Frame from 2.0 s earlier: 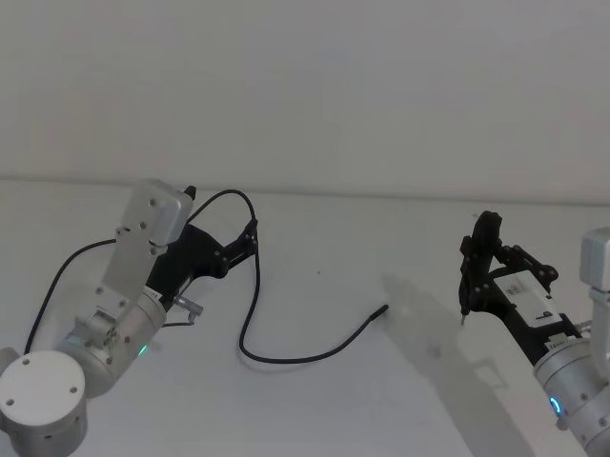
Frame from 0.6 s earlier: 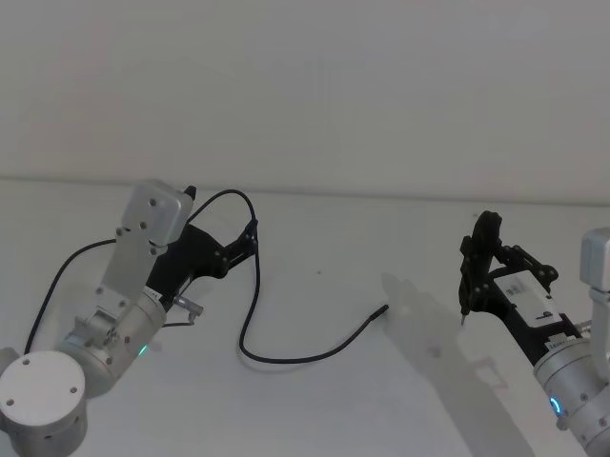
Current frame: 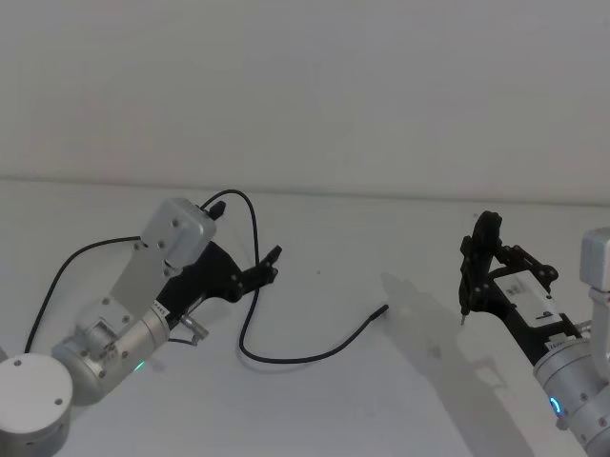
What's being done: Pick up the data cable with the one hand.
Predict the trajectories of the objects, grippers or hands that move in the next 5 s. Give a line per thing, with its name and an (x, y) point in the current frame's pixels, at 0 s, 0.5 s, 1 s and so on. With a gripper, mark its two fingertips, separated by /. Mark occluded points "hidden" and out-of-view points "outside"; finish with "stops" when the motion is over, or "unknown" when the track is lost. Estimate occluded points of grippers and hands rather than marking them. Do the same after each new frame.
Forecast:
robot's left gripper: (222, 206)/(275, 250) (255, 236)/(295, 296) (280, 286)/(305, 357) (297, 309)/(321, 381) (307, 311)/(335, 380) (305, 301)/(335, 364) (313, 298)/(345, 359) (315, 294)/(344, 348) (321, 305)/(337, 334) (326, 317)/(329, 321) (326, 316)/(329, 321)

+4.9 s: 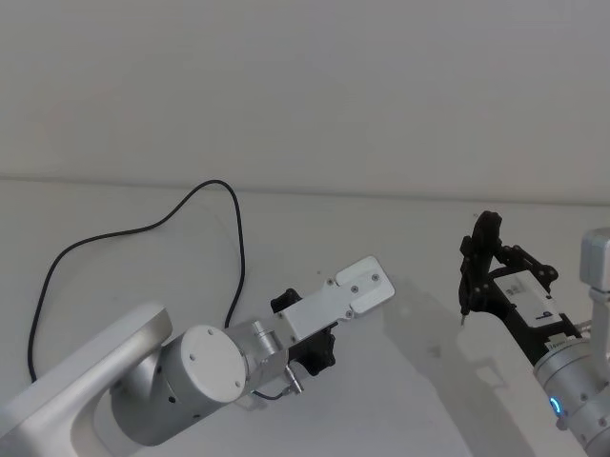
black data cable: (188, 282) (191, 277) (196, 268) stops
black electric screwdriver: (478, 261) (484, 246) (499, 212) (512, 193) (518, 178) (503, 185) (488, 192) (482, 194) (481, 193) (479, 196) (479, 200)
robot's left gripper: (326, 317)/(329, 321) (334, 300)/(337, 304) (336, 273)/(339, 278) (322, 259)/(325, 264) (318, 263)/(320, 268) (314, 268)/(316, 274) stops
robot's right gripper: (468, 237)/(486, 233) (474, 222)/(492, 218) (491, 186)/(511, 182) (510, 164)/(529, 162) (523, 144)/(540, 142) (509, 159)/(524, 159) (489, 165)/(503, 165) (486, 164)/(500, 165) (483, 163)/(498, 163) (481, 166)/(495, 166) (480, 169)/(495, 168)

